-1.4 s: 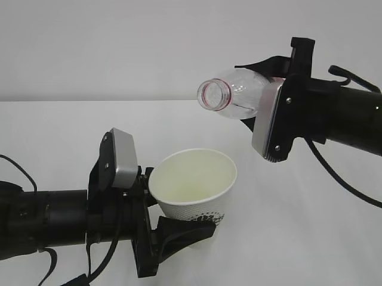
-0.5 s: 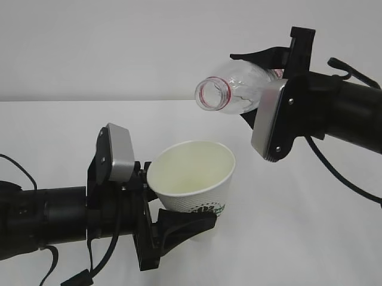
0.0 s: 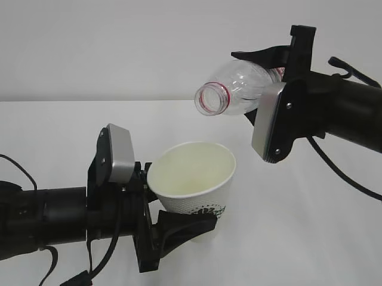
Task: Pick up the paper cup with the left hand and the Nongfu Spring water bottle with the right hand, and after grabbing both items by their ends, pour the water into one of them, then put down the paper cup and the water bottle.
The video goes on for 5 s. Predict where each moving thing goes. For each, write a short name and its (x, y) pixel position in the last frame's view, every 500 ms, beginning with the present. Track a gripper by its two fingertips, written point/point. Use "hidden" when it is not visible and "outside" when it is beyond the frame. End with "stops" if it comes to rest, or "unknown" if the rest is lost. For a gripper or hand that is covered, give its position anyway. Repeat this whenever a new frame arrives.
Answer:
clear water bottle with red label: (244, 86) (244, 86) (245, 85) (244, 81) (243, 77) stops
robot's right gripper: (232, 92)/(238, 57) (234, 91)/(238, 56) (236, 88)/(239, 54) (236, 80)/(239, 46) stops

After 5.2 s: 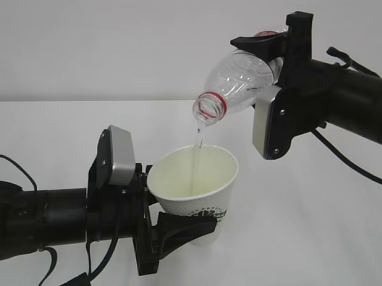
clear water bottle with red label: (243, 76) (243, 75) (243, 74) (243, 73) (243, 69) stops
robot's right gripper: (236, 78)/(238, 44) (236, 76)/(238, 42) (236, 76)/(239, 42) (237, 76)/(239, 42) (238, 71)/(240, 37) (238, 71)/(240, 37) (238, 70)/(241, 36) stops

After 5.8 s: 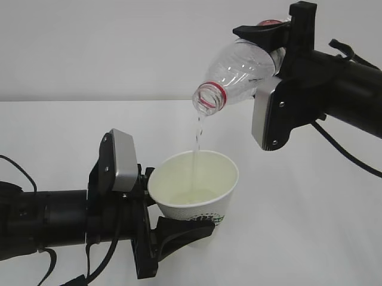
clear water bottle with red label: (244, 66) (244, 66) (244, 66) (244, 66) (244, 66) (244, 66) (244, 64) (243, 57) stops
robot's right gripper: (238, 68)/(241, 33) (238, 67)/(241, 33) (239, 67)/(241, 33) (239, 67)/(241, 33) (239, 67)/(241, 33) (239, 67)/(241, 33) (239, 65)/(241, 31) (238, 59)/(241, 24) stops

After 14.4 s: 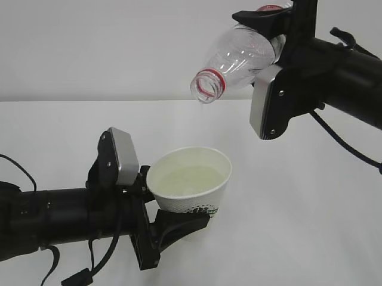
clear water bottle with red label: (243, 52) (244, 52) (244, 50) (247, 45) (251, 38) (257, 28) (263, 20) (268, 14) (270, 11) (274, 8) (279, 5)
robot's right gripper: (237, 54)/(241, 18) (237, 54)/(241, 18) (237, 54)/(243, 18) (237, 53)/(246, 16) (237, 51)/(251, 14) (237, 50)/(254, 14) (241, 43)/(263, 11) (244, 39)/(269, 11) (245, 37)/(271, 12) (250, 34)/(277, 12) (255, 31)/(284, 14)

